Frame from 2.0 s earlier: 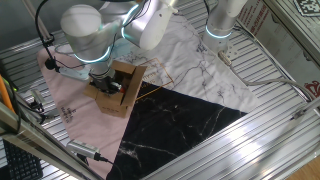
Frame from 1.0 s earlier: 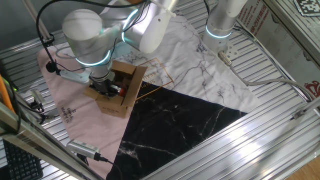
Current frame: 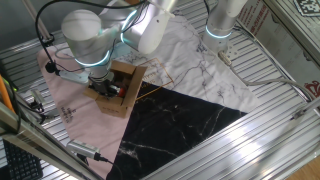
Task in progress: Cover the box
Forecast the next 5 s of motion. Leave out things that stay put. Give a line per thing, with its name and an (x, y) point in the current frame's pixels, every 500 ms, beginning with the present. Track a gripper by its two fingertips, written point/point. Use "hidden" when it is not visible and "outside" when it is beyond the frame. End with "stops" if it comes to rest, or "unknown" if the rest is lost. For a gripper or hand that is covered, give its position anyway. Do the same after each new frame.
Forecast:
gripper: (109, 97)/(109, 97) (112, 95)/(112, 95) (117, 92)/(117, 92) (127, 89)/(127, 89) stops

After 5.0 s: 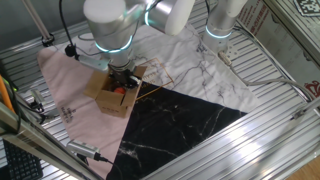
gripper: (128, 89)/(128, 89) (135, 83)/(135, 83) (140, 84)/(140, 84) (143, 87)/(143, 87) (144, 89)/(144, 89) (144, 89)/(144, 89) (143, 89)/(143, 89) (142, 89)/(142, 89) (141, 89)/(141, 89) (140, 88)/(140, 88) (139, 87)/(139, 87)

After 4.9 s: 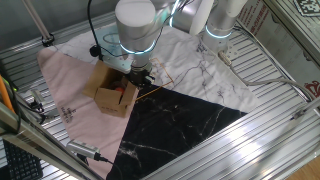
gripper: (139, 87)/(139, 87) (137, 85)/(137, 85) (136, 84)/(136, 84) (134, 82)/(134, 82) (132, 82)/(132, 82) (129, 79)/(129, 79) (128, 80)/(128, 80) (127, 80)/(127, 80) stops

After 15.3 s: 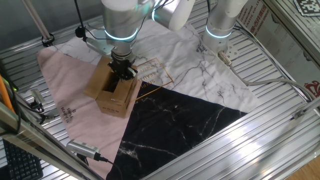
gripper: (123, 81)/(123, 81) (123, 81)/(123, 81) (119, 81)/(119, 81) (115, 81)/(115, 81) stops

